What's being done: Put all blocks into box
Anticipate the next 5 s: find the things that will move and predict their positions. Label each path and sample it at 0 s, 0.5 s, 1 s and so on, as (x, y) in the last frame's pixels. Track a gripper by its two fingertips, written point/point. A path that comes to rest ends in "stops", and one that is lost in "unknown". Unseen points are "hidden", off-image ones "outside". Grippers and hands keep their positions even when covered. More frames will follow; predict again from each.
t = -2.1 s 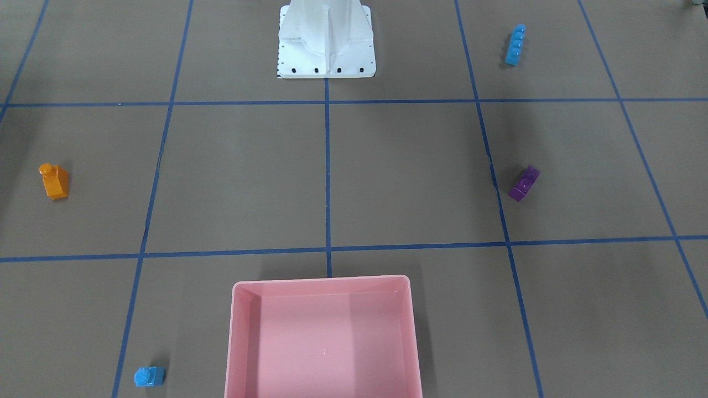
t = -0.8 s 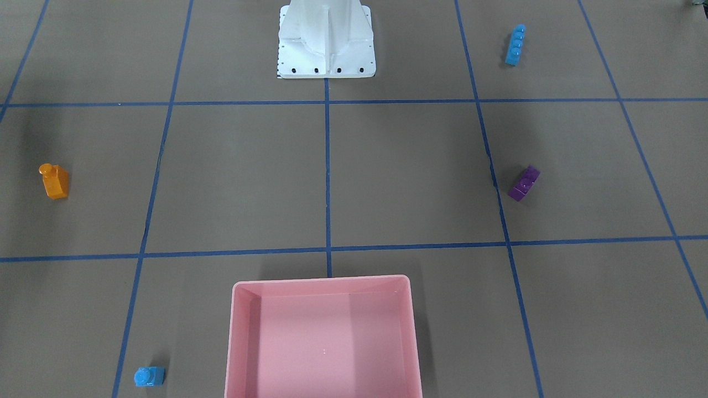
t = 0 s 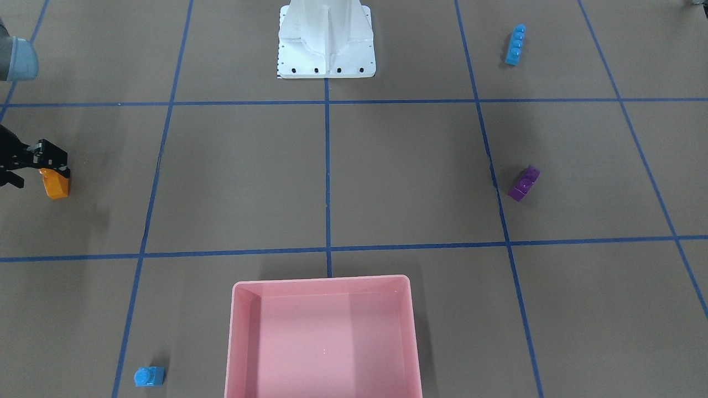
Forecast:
orange block: (54, 181) (54, 181) (54, 181) (53, 186) (50, 194) (48, 202) (89, 229) (172, 276) (253, 322) (279, 342) (304, 361)
robot's left gripper: outside outside outside outside outside (691, 153)/(643, 143) (600, 154)/(557, 143) (568, 173)/(527, 162) (556, 183)/(517, 172) (546, 183)/(508, 172) (539, 186)/(503, 175)
robot's right gripper: (68, 174)/(25, 184) (72, 174)/(32, 182) (71, 178)/(40, 184) (71, 176)/(57, 179) (57, 170)/(42, 174) (44, 189)/(27, 192) (140, 209)/(122, 210) (240, 255)/(220, 254) (271, 316)/(251, 315) (297, 356)/(277, 357) (314, 368)/(292, 368)

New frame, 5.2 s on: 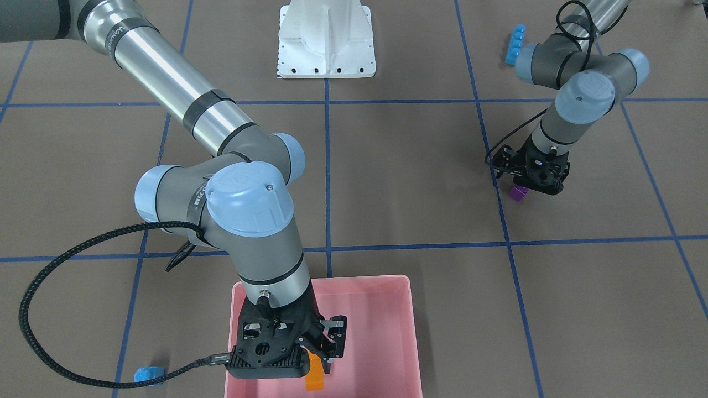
orange block: (315, 369) (303, 364) stops
purple block: (524, 184) (524, 184) (519, 180) (503, 192) (477, 221) (419, 301) (393, 337) (383, 338) (378, 337) stops
small blue block: (149, 377) (149, 377) hidden hidden (149, 377) (149, 377) (149, 377) (149, 377) (149, 377) (153, 374) (161, 367)
robot's left gripper: (536, 188)/(500, 177) (534, 188)/(501, 178) (521, 183)/(507, 181) (510, 176)/(495, 175) (480, 221)/(460, 220) (421, 306)/(400, 307) (400, 347)/(379, 348) (397, 349)/(377, 350) (390, 343)/(371, 344) (393, 332)/(348, 334) (390, 323)/(339, 324)
robot's right gripper: (321, 368)/(293, 369) (344, 365)/(286, 366) (305, 367)/(243, 371) (197, 365)/(129, 378) (138, 385)/outside (149, 379)/(89, 391) (158, 367)/(104, 376) (167, 363)/(114, 372) (169, 369)/(119, 377) (147, 381)/(124, 385) (150, 389)/(129, 393)

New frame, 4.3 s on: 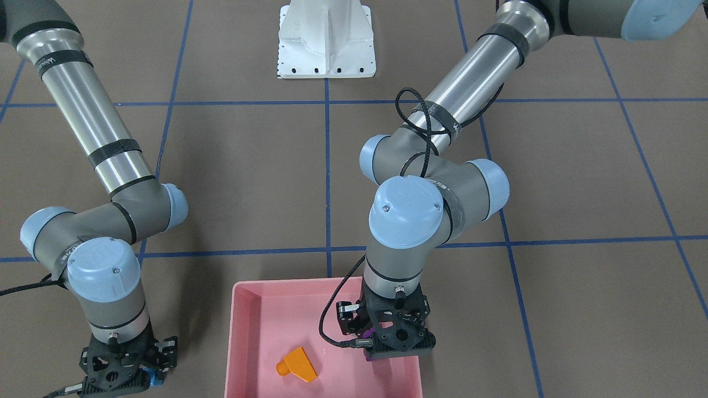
small blue block: (149, 377) (157, 370) (165, 364) hidden hidden hidden hidden (319, 341) stops
robot's left gripper: (393, 337)/(360, 339) (391, 329)/(340, 331) (404, 306)/(353, 307) (495, 231)/(446, 227) (576, 153)/(529, 147) (613, 111)/(570, 107) (614, 78)/(577, 74) (563, 68)/(529, 67) (540, 53)/(508, 51) (539, 49)/(508, 46) (539, 48)/(508, 45)
robot's right gripper: (160, 374)/(117, 381) (147, 386)/(126, 389) (167, 378)/(145, 382) (239, 339)/(216, 342) (295, 348)/(274, 351) (314, 346)/(282, 350) (332, 320)/(275, 326) (319, 291)/(261, 297) (291, 260)/(234, 264) (253, 209)/(194, 209) (180, 166)/(121, 167)

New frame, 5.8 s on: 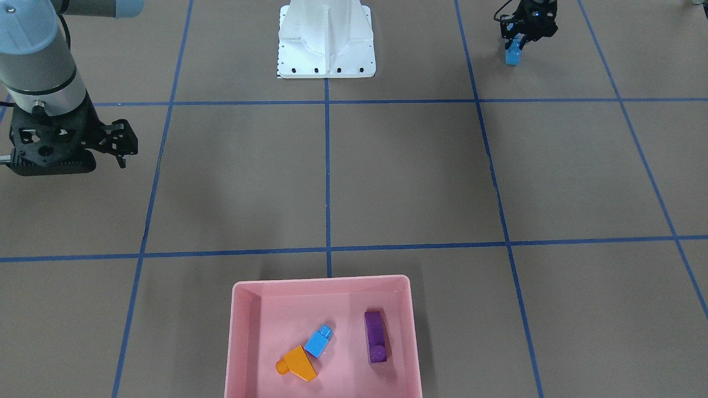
long blue block: (515, 45) (511, 32) (503, 39) (493, 57) (489, 93) (492, 154) (452, 224) (411, 294) (379, 341) (368, 338) (362, 335)
robot's left gripper: (519, 50)/(505, 49) (518, 39)/(506, 37) (506, 27)/(494, 26) (493, 49)/(482, 45) (497, 99)/(486, 95) (502, 162)/(490, 159) (490, 234)/(477, 235) (444, 314)/(428, 321) (390, 344)/(373, 353) (380, 340)/(363, 349) (378, 339)/(361, 347)
robot's right gripper: (119, 164)/(58, 167) (52, 159)/outside (0, 161)/outside outside outside outside outside outside outside outside outside

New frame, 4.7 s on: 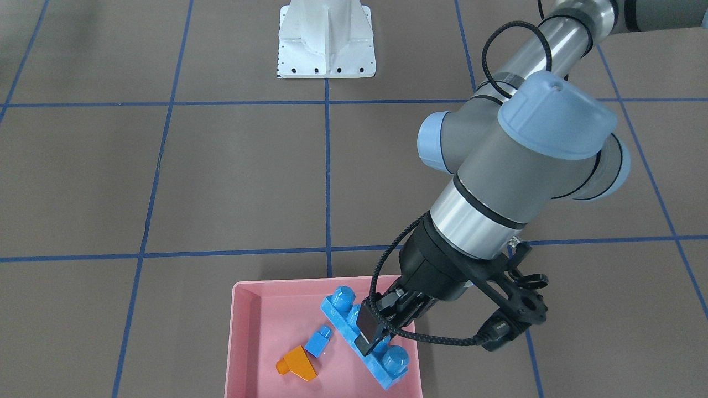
orange block: (298, 364) (298, 364) (298, 364) (294, 367) (290, 371) stops
small blue block: (319, 341) (319, 341) (319, 341) (319, 330) (320, 316) (321, 307) stops
long blue block: (364, 337) (361, 334) (359, 331) (333, 328) (301, 326) (280, 324) stops
robot's left gripper: (379, 340)/(362, 348) (378, 338)/(361, 346) (375, 335)/(358, 344) (368, 332)/(350, 341) (349, 323)/(319, 337) (357, 306)/(314, 324) (435, 274)/(401, 286) (553, 220)/(525, 224) (614, 176)/(584, 177) (625, 166)/(595, 167) (627, 166)/(597, 167)
robot's right gripper: outside outside outside outside outside outside outside (37, 154)/(16, 160) (197, 288)/(176, 292) (277, 330)/(258, 334) (293, 332)/(271, 336)

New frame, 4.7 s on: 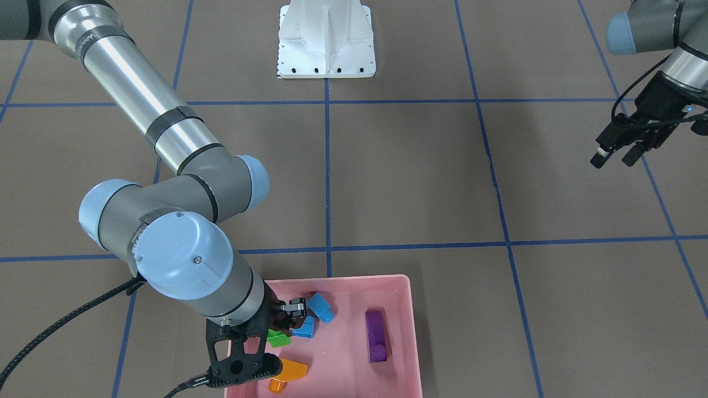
green block: (275, 332) (286, 324) (296, 317) (304, 312) stops
robot's left gripper: (625, 166)/(595, 167) (627, 167)/(597, 169) (645, 167)/(612, 168) outside/(683, 154) outside/(700, 146) outside/(692, 150) outside/(687, 150) outside/(706, 150) outside outside outside
robot's right gripper: (287, 330)/(269, 334) (299, 333)/(265, 340) (269, 332)/(210, 342) (118, 286)/(55, 300) (21, 250)/outside outside outside outside outside outside outside

